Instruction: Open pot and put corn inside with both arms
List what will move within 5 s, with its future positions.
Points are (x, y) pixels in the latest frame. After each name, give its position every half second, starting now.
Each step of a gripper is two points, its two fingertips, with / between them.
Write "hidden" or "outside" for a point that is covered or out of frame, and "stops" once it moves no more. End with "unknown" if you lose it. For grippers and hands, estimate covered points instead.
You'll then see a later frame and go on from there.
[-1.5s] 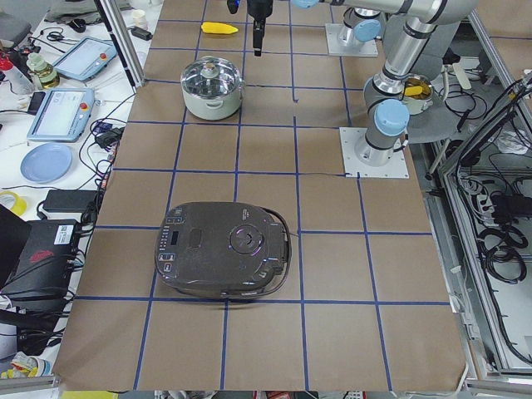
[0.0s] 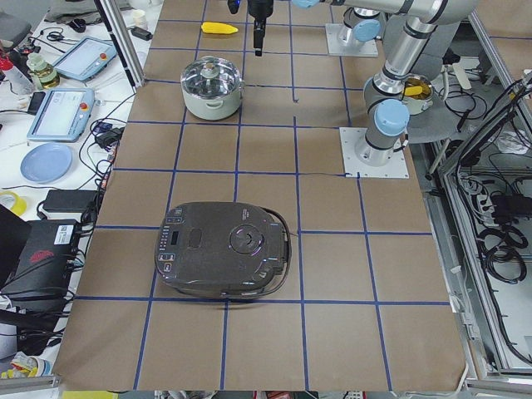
glass pot lid: (211, 76) (211, 76) (211, 76) (211, 76) (211, 76) (211, 76) (211, 76) (211, 76) (210, 76) (207, 70) (204, 66)
robot's left gripper: (258, 58)/(260, 41) (258, 58)/(260, 41) (258, 58)/(260, 41) (254, 60)/(255, 43) (233, 63)/(234, 47) (220, 67)/(220, 51) (212, 77)/(213, 62) (211, 79)/(212, 66) (211, 76)/(211, 68) (208, 68)/(208, 59) (205, 66)/(206, 58)

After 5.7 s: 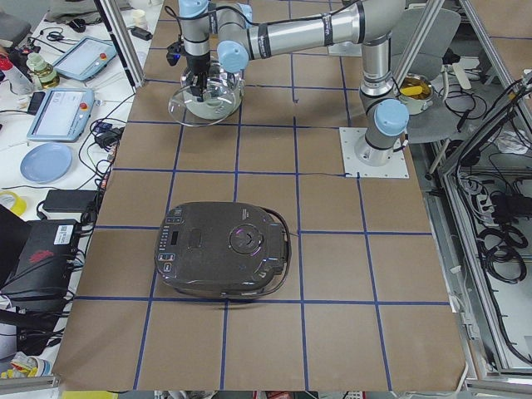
glass pot lid: (202, 104) (210, 139) (217, 166) (222, 169) (228, 171) stops
yellow corn cob: hidden hidden (218, 27) (215, 24) (212, 20) (210, 24) (208, 44) (209, 56) (212, 64) (214, 71) (210, 87)
robot's left gripper: (201, 103)/(204, 95) (203, 143)/(207, 134) (220, 171)/(223, 161) (231, 174)/(233, 164) (227, 172)/(232, 154) (219, 135)/(226, 116) (226, 89)/(234, 71) (235, 68)/(239, 51) (238, 68)/(242, 51) (243, 69)/(243, 52) (244, 68)/(245, 52)
robot's right gripper: (208, 9)/outside (208, 28)/(210, 18) (214, 35)/(216, 25) (215, 34)/(216, 29) (211, 23)/(212, 19) (205, 28)/(205, 24) (205, 48)/(205, 44) (207, 65)/(208, 62) (209, 74)/(210, 70) (210, 78)/(211, 71) (208, 75)/(210, 64)

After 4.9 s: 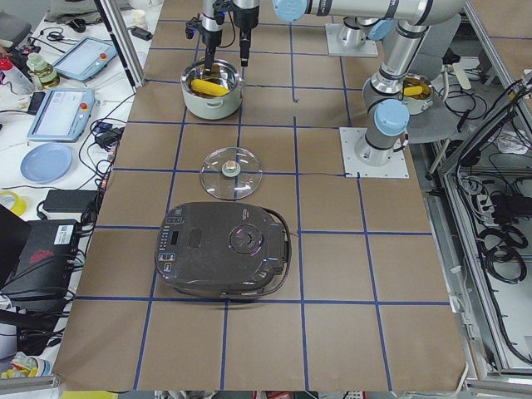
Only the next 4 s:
robot's right gripper: (208, 77)/(211, 66) (209, 43)/(211, 32) outside outside outside stops

